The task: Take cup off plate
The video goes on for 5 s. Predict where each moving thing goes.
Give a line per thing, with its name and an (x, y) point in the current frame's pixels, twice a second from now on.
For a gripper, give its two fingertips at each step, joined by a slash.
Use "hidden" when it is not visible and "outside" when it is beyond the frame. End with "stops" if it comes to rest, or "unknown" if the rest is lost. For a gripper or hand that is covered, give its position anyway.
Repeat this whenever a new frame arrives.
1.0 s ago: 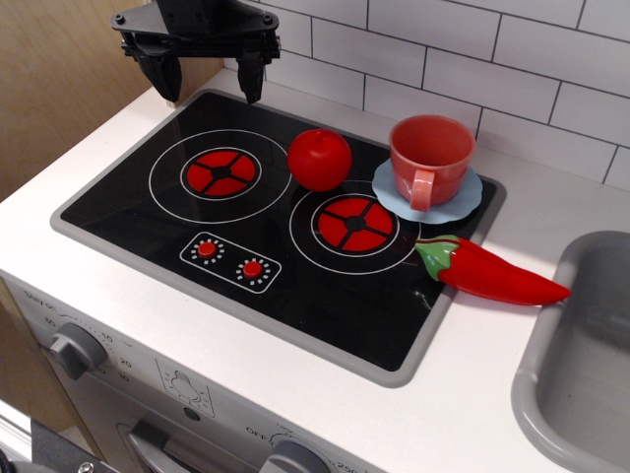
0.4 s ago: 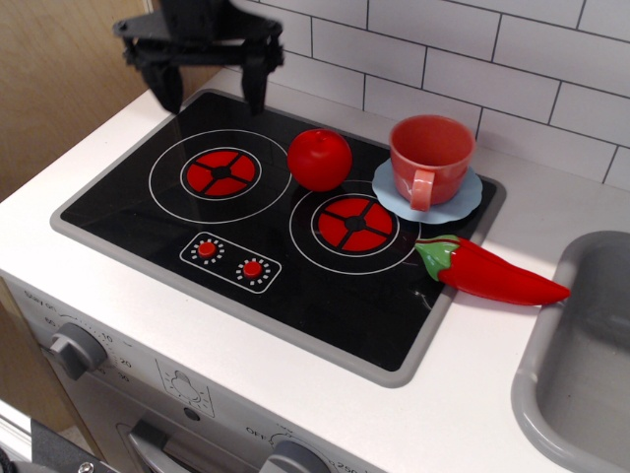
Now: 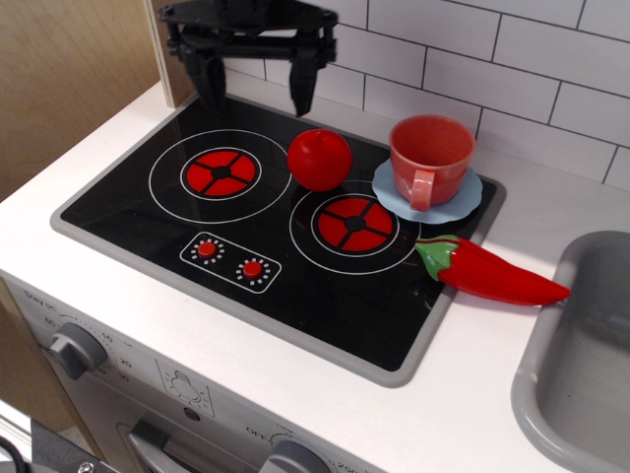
red cup: (431, 161) (431, 161) (431, 161) (431, 161) (431, 161) (434, 160) (440, 151) (438, 139) (393, 159) (356, 201) (319, 243)
black gripper: (214, 114)/(301, 116) (288, 148)/(381, 155) (348, 184)/(443, 193) (369, 192)/(463, 201) (390, 208)/(480, 216) (414, 212)/(471, 217) (430, 204)/(464, 207) (423, 193)/(460, 195) (358, 211)/(395, 214) (316, 260)/(350, 266) (275, 308)/(306, 317)

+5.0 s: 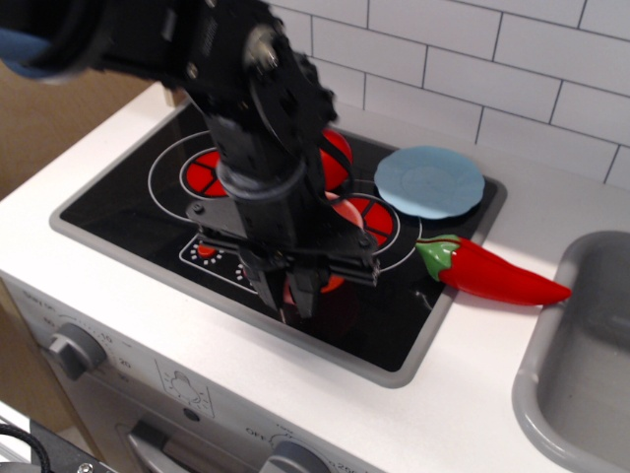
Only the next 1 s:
black gripper: (275, 308)/(306, 317) (264, 303)/(328, 316) (253, 298)/(350, 315)

